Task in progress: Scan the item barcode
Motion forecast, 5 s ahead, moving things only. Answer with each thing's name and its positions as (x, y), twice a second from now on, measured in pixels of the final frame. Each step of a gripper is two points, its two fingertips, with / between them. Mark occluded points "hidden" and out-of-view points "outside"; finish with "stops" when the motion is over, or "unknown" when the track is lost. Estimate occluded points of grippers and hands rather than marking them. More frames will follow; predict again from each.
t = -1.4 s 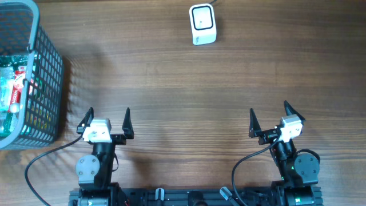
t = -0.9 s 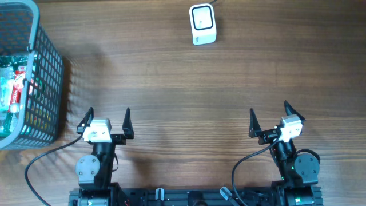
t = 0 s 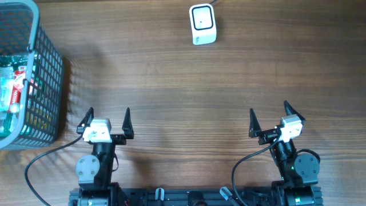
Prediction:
robot's left gripper: (94, 107)/(125, 108) (94, 107)/(125, 108) (94, 107)/(125, 108) (94, 107)/(125, 108) (94, 107)/(124, 108) (67, 93)/(106, 95) (44, 22)/(86, 13) outside outside/(23, 90) (2, 105)/(31, 89) (9, 112)/(35, 94)

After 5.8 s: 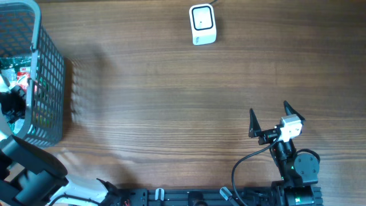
yellow bottle with silver cap: (31, 113) (62, 83) (93, 53) (127, 35) (176, 66) (224, 98) (234, 104) stops
robot's left gripper: (25, 108)/(35, 102) (3, 90)/(11, 85) outside (137, 30)/(145, 29) (226, 90)/(233, 92) (223, 93)/(249, 105) (222, 61)/(253, 73) (60, 10)/outside outside/(5, 57) (25, 96)/(46, 77) (31, 94)/(48, 79)

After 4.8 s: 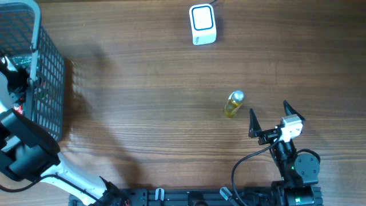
small jar with green lid: (37, 89) hidden hidden hidden (175, 67) (207, 87) stops
robot's left gripper: (31, 94)/(48, 79) (33, 94)/(49, 79) (24, 83)/(36, 72) (21, 32)/(37, 21) (172, 69)/(187, 69) (200, 82)/(217, 84) (192, 77)/(220, 79) (114, 24)/(148, 18) outside outside/(25, 78) (7, 92)/(36, 88)

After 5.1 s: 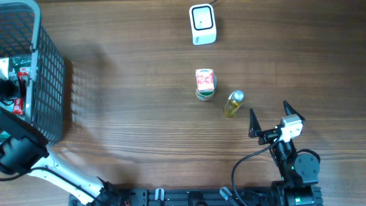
flat green 3M package: (15, 97) (15, 97) (11, 86) (52, 77) (125, 73) (148, 88) (155, 100) stops
red Nescafe stick sachet: (20, 93) (22, 93) (13, 81) (49, 72) (123, 70) (151, 87) (161, 101) stops
pale teal plastic packet: (7, 90) hidden hidden hidden hidden hidden hidden hidden hidden (149, 86) (149, 86)
robot's left gripper: (8, 92)/(37, 89) (18, 95)/(37, 93) (24, 90)/(26, 89) outside (118, 56)/(121, 55) (161, 96)/(163, 96) (151, 95)/(176, 93) (141, 83)/(167, 79) (89, 88)/(114, 75) (73, 96)/(99, 82) (57, 92)/(82, 77)

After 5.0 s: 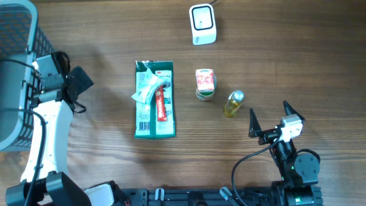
robot's left gripper: (57, 92)/(82, 77) (96, 78)/(123, 73) stops
robot's right gripper: (252, 109)/(282, 102) (252, 109)/(282, 102) (252, 109)/(282, 102) (252, 109)/(282, 102) (252, 109)/(282, 102) (254, 108)/(279, 108) (265, 80)/(296, 91) (227, 95)/(249, 103) (228, 95)/(244, 101) (231, 97)/(245, 98) (229, 96)/(247, 102)

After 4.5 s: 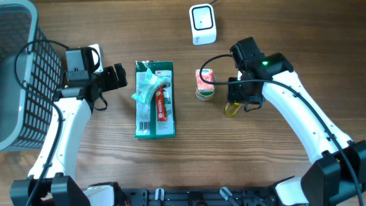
yellow bottle with silver cap: (234, 104) (234, 103) (233, 101) (232, 100) (232, 100) (232, 101) (231, 98) (229, 95) (226, 92) (218, 92) (219, 92)
robot's right gripper: (231, 97)/(245, 98) (229, 96)/(247, 102) (227, 98)/(244, 99) (224, 93)/(242, 94) (226, 94)/(240, 94) (220, 95)/(247, 95) (223, 97)/(243, 98) (227, 98)/(241, 99) (235, 88)/(242, 89) (229, 88)/(230, 88) (229, 88)/(231, 88)

